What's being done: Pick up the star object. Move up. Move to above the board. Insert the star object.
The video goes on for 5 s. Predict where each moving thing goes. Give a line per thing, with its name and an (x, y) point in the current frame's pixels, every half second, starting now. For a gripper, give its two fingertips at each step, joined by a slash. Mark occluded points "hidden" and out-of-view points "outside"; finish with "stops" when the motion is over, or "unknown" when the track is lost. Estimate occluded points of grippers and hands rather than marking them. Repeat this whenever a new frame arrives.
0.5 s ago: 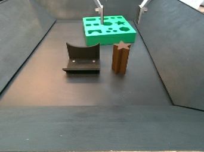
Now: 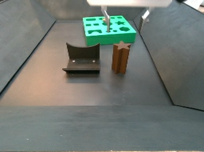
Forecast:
brown star peg: (120, 58) (121, 58) (122, 58) (122, 58) (120, 56) (121, 47) (125, 32) (128, 18) (132, 2) hidden hidden
robot gripper: (108, 32)/(140, 33) (110, 43)/(137, 44) (113, 54)/(133, 54) (113, 57)/(131, 58) (111, 56)/(130, 57) (112, 46)/(132, 47) (115, 31)/(136, 32) (117, 15)/(141, 17) outside outside outside

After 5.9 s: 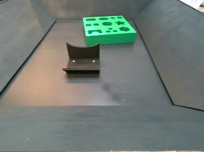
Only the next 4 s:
brown star peg: hidden hidden (122, 0) (121, 1) (120, 6) (120, 10) (121, 13) (121, 14) (121, 16)
robot gripper: outside outside outside outside (113, 4)/(125, 7) (114, 8)/(126, 11) (116, 11)/(126, 14) (117, 12)/(126, 16) (117, 13)/(125, 18)

